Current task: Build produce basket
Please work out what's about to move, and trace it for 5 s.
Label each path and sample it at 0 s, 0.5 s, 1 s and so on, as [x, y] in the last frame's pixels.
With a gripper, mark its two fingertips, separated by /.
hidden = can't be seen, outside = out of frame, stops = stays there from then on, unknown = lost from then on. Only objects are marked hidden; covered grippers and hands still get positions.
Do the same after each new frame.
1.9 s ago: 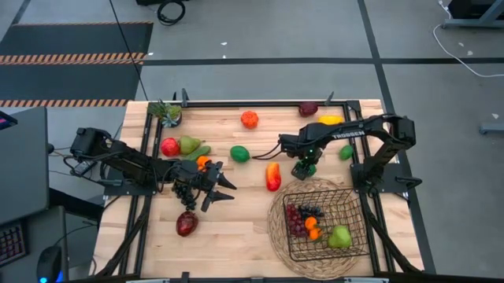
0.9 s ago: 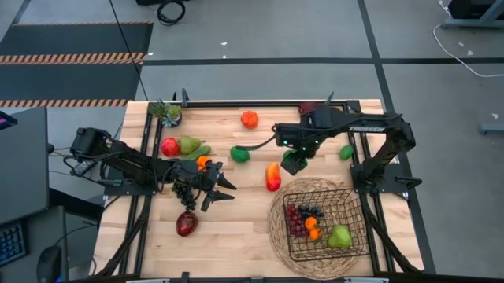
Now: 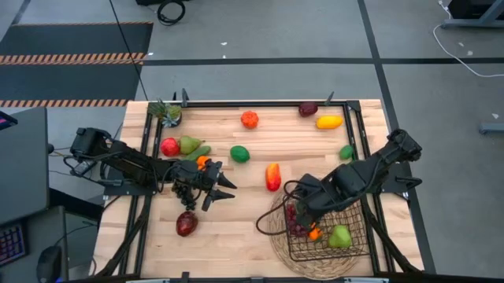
green lime: [313, 213] hidden [330, 227] stops
red-orange mango: [272, 177] [272, 177] [272, 177] [272, 177] [272, 177] [272, 177] [272, 177] [272, 177] [271, 178] [272, 174] [281, 171]
robot's left gripper: [237, 189]/[235, 197] [237, 190]/[235, 198] [237, 189]/[235, 197] [237, 188]/[235, 196] [236, 186]/[235, 195] [237, 181]/[237, 189] [236, 181]/[236, 189] [235, 179]/[236, 187] [235, 181]/[235, 189] [235, 183]/[235, 191] [228, 169]/[231, 177]
robot's right gripper: [309, 213]/[316, 204] [316, 213]/[327, 199] [304, 191]/[316, 175] [289, 155]/[300, 141] [272, 153]/[284, 141] [271, 176]/[282, 165] [263, 171]/[274, 159] [265, 175]/[279, 166] [266, 183]/[281, 176] [267, 178]/[277, 170] [278, 175]/[286, 167]

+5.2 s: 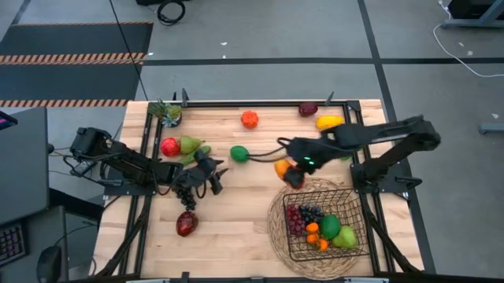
red-orange mango: [289, 174] [309, 205] [320, 210] [328, 208] [333, 209] stops
robot's left gripper: [224, 161]/[228, 169] [221, 154]/[226, 160] [229, 161]/[233, 168] [232, 166]/[235, 174] [223, 172]/[224, 181] [211, 164]/[213, 173] [203, 162]/[207, 170] [200, 157]/[207, 170] [202, 158]/[210, 169] [205, 163]/[211, 170] [211, 162]/[216, 168]
robot's right gripper: [286, 180]/[294, 172] [312, 212]/[318, 200] [300, 211]/[309, 193] [282, 191]/[294, 173] [272, 184]/[281, 166] [274, 182]/[283, 164] [273, 180]/[281, 162] [265, 182]/[272, 163] [264, 184]/[270, 165] [259, 182]/[263, 162] [259, 182]/[263, 162]

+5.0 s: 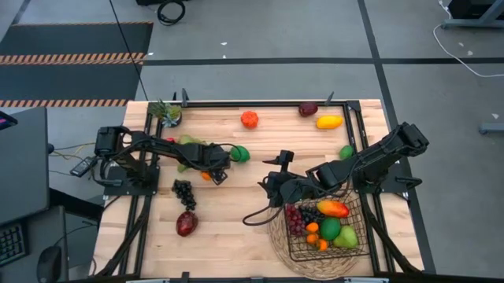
cluster of small oranges: [208, 169] [212, 168] [217, 167] [227, 164] [247, 171] [262, 175] [272, 180] [290, 192] [294, 209] [296, 211] [306, 208]
robot's left gripper: [211, 162]/[216, 168] [217, 160]/[222, 166] [223, 160]/[227, 166] [239, 159]/[243, 166] [259, 166]/[262, 174] [274, 162]/[275, 172] [285, 187]/[283, 198] [301, 186]/[299, 197] [308, 203]/[306, 214] [308, 194]/[306, 211] [279, 164]/[281, 180]
robot's right gripper: [259, 182]/[263, 162] [259, 182]/[265, 162] [259, 169]/[266, 150] [274, 173]/[284, 154] [298, 153]/[311, 137] [302, 139]/[316, 125] [293, 151]/[302, 134] [301, 167]/[308, 148] [303, 161]/[311, 142] stops

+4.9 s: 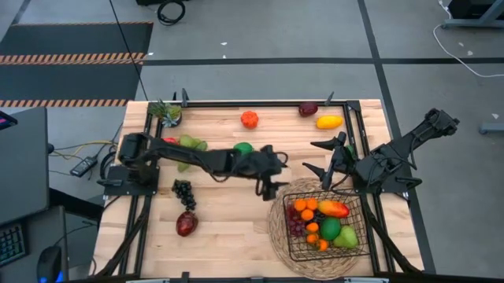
green lime: [243, 150] hidden [243, 150] [243, 150] [243, 150] [243, 150] [244, 150] [245, 149] [249, 150] [260, 152] [271, 157]
robot's left gripper: [287, 168]/[288, 185] [235, 139]/[242, 153] [222, 132]/[230, 145] [230, 133]/[237, 145] [236, 135]/[239, 148] [241, 138]/[242, 150] [244, 142]/[246, 155] [243, 144]/[246, 157] [243, 143]/[247, 155] [248, 147]/[251, 157] [275, 153]/[274, 167]
robot's right gripper: [303, 163]/[310, 144] [302, 162]/[310, 144] [299, 162]/[307, 143] [296, 161]/[304, 143] [293, 165]/[301, 147] [292, 166]/[300, 149] [292, 166]/[300, 148] [292, 166]/[300, 147] [292, 165]/[299, 146] [295, 167]/[302, 148] [296, 164]/[305, 146]

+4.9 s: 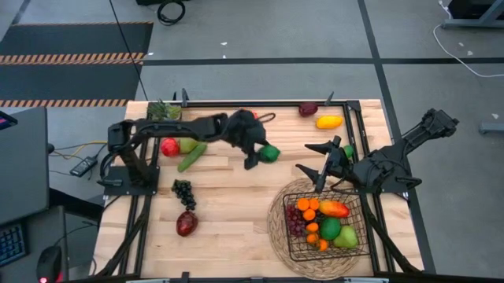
green lime: [269, 154] [279, 168] [290, 182] [296, 196] [297, 208] [298, 221] stops
robot's left gripper: [269, 148]/[270, 161] [285, 174]/[281, 190] [295, 178]/[292, 194] [299, 186]/[296, 202] [302, 188]/[299, 206] [303, 186]/[299, 204] [299, 182]/[296, 200] [267, 159]/[269, 174] [245, 163]/[247, 177] [233, 165]/[236, 177] [206, 182]/[212, 192]
robot's right gripper: [296, 164]/[305, 146] [297, 167]/[304, 148] [296, 177]/[300, 157] [296, 182]/[299, 162] [297, 187]/[300, 167] [300, 197]/[301, 178] [301, 199]/[302, 180] [294, 180]/[301, 164] [284, 176]/[291, 160] [281, 178]/[287, 161] [282, 179]/[288, 163]

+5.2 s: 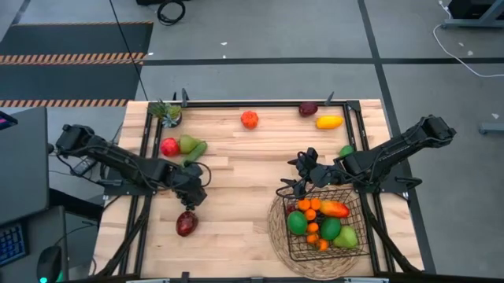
black grape bunch: [184, 194] [184, 194] [184, 194] hidden hidden hidden hidden hidden [252, 179] [271, 187] [291, 195]
dark red apple: [187, 223] [187, 223] [187, 223] [187, 223] [189, 224] [206, 235] [203, 231] [200, 228] [196, 225] [193, 223] [189, 222]
robot's left gripper: [196, 183]/[204, 192] [184, 180]/[195, 189] [174, 189]/[183, 201] [174, 185]/[177, 199] [180, 184]/[180, 199] [183, 181]/[182, 194] [185, 183]/[184, 187] [203, 175]/[203, 178] [255, 175]/[254, 178] [283, 187]/[282, 190] [297, 192]/[296, 197]
robot's right gripper: [282, 179]/[288, 163] [283, 183]/[287, 166] [284, 184]/[288, 166] [283, 184]/[288, 166] [282, 183]/[287, 166] [282, 183]/[287, 166] [282, 183]/[287, 166] [284, 183]/[289, 166] [301, 173]/[305, 156] [311, 172]/[314, 156] [316, 169]/[319, 152]

